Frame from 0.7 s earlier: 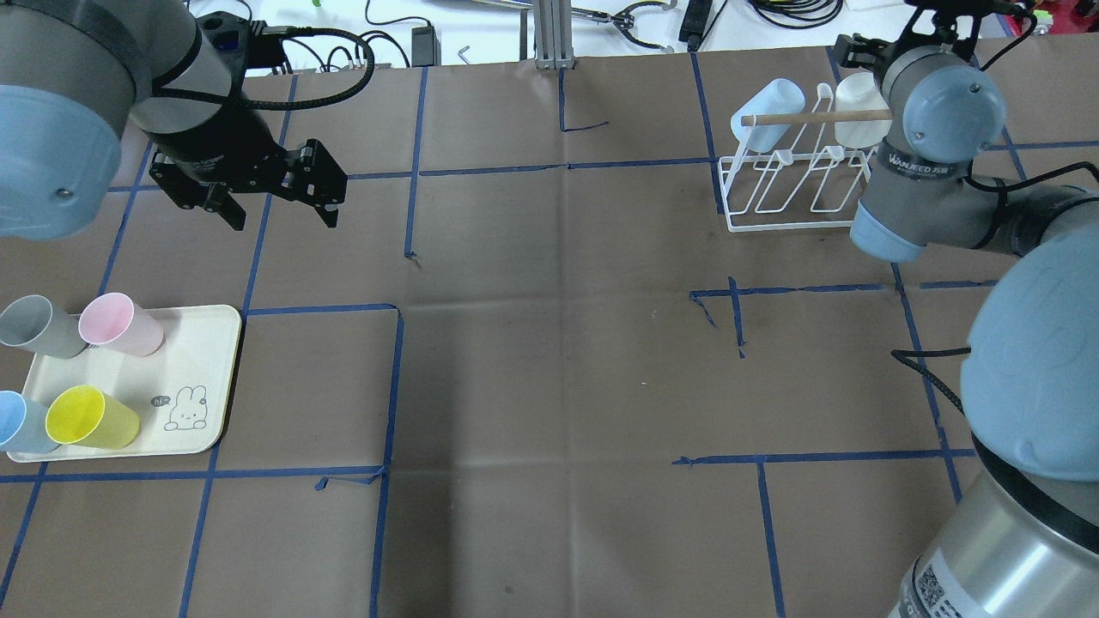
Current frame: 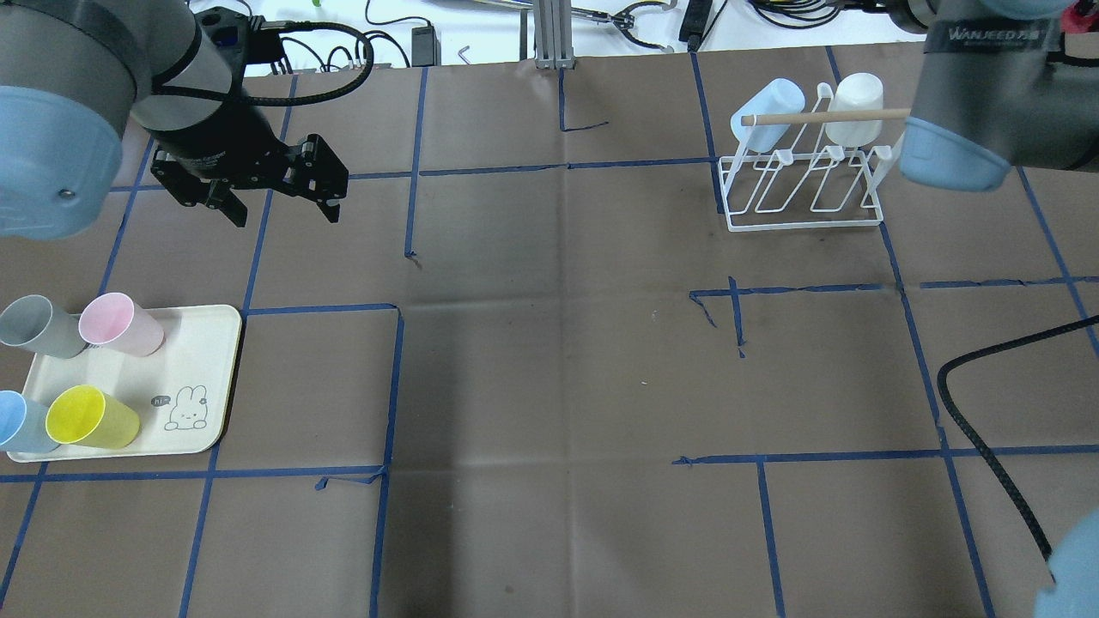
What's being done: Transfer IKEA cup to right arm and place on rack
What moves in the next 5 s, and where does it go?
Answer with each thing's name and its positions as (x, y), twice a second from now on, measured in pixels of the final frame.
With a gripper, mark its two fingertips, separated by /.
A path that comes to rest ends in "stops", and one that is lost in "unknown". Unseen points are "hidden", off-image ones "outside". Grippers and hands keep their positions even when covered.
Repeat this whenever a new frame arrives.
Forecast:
robot's right gripper: (849, 1)/(927, 11) (801, 87)/(886, 93) (808, 193)/(907, 199) (758, 258)/(859, 260) (741, 256)/(838, 258) (759, 250)/(856, 253) stops

